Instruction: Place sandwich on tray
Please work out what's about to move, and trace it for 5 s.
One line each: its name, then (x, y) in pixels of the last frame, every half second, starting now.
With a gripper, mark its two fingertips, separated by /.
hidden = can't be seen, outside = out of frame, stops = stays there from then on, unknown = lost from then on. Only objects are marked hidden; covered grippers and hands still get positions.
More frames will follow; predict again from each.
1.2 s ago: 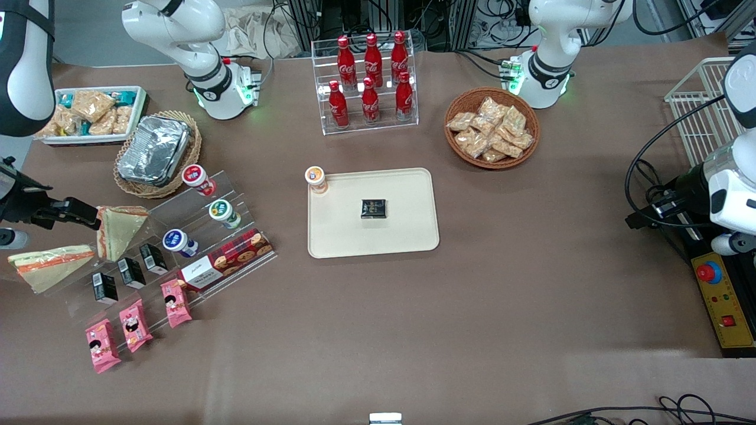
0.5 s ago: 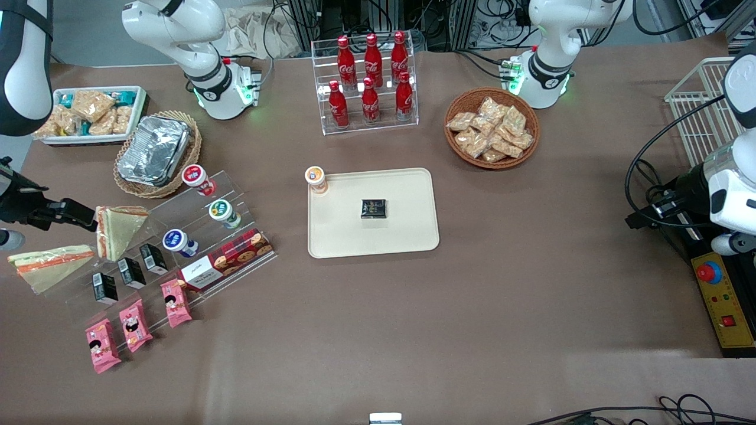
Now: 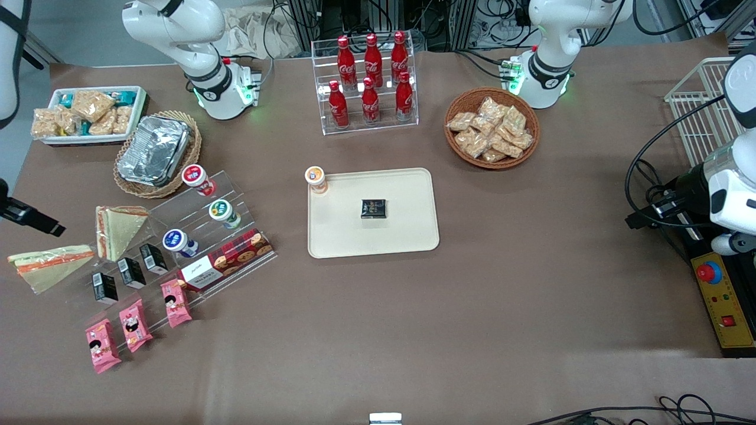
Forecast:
wrapped triangular sandwich: (51, 267) (51, 267) (51, 267) (51, 267) (51, 267) (52, 268) (54, 271) (55, 274) (108, 275) (175, 273) (254, 262)
left gripper: (60, 234)/(65, 228) (35, 242)/(42, 236) (29, 258)/(40, 249) (36, 266)/(44, 254) (44, 274)/(48, 260) (49, 278)/(52, 264) (53, 278)/(58, 268) (57, 279)/(64, 271) (109, 273)/(115, 260) (174, 268)/(180, 251) (252, 261)/(260, 246)

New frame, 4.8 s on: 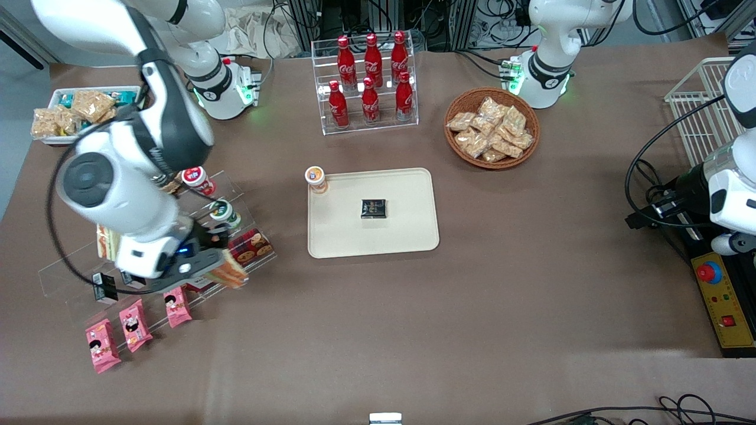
wrapped triangular sandwich: (223, 269) (301, 251) (333, 245) (359, 242) (363, 249) (364, 250) (363, 242) (363, 235) stops
left gripper: (221, 266)/(227, 249) (299, 253)/(310, 241) (330, 249)/(342, 241) (355, 247)/(368, 242) (358, 253)/(370, 246) (359, 253)/(370, 245) (358, 246)/(369, 237) (358, 240)/(369, 231) (357, 244)/(372, 227) (320, 248)/(344, 228) (245, 246)/(263, 228)

